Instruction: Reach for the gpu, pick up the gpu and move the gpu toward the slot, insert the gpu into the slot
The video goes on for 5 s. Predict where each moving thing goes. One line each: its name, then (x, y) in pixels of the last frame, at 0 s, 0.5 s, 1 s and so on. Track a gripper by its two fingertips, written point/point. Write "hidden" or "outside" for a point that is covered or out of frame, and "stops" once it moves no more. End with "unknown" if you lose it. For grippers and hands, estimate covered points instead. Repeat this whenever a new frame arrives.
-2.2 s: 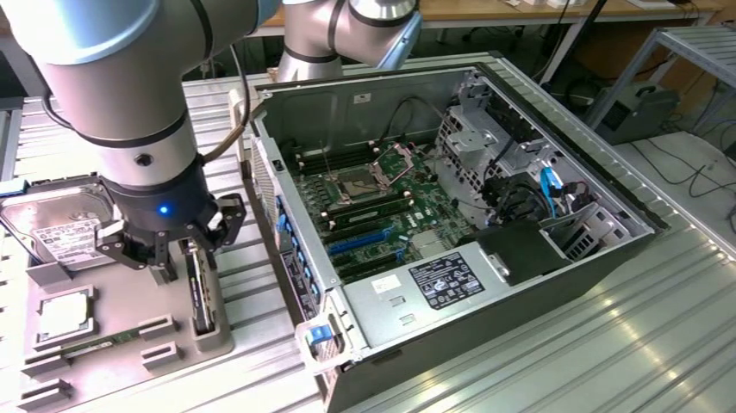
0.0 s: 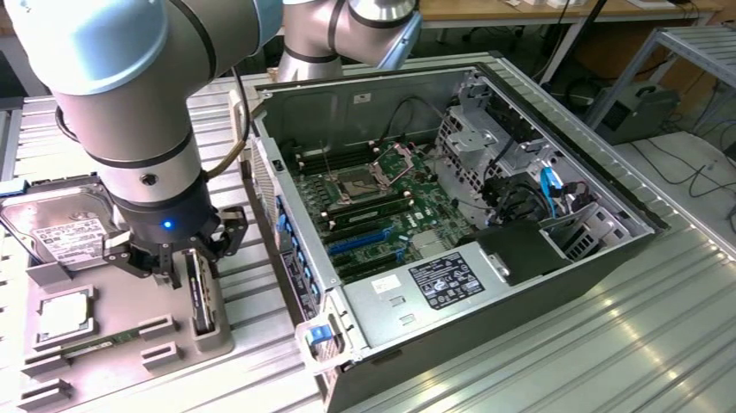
gripper: (214, 273)/(180, 282) (208, 275)/(187, 281) (208, 275)/(187, 281) (208, 275)/(187, 281) (205, 276)/(190, 281) (205, 276)/(190, 281) (205, 276)/(190, 281) (205, 276)/(190, 280) (203, 272)/(188, 276) (201, 267)/(186, 272) (199, 260)/(183, 264)

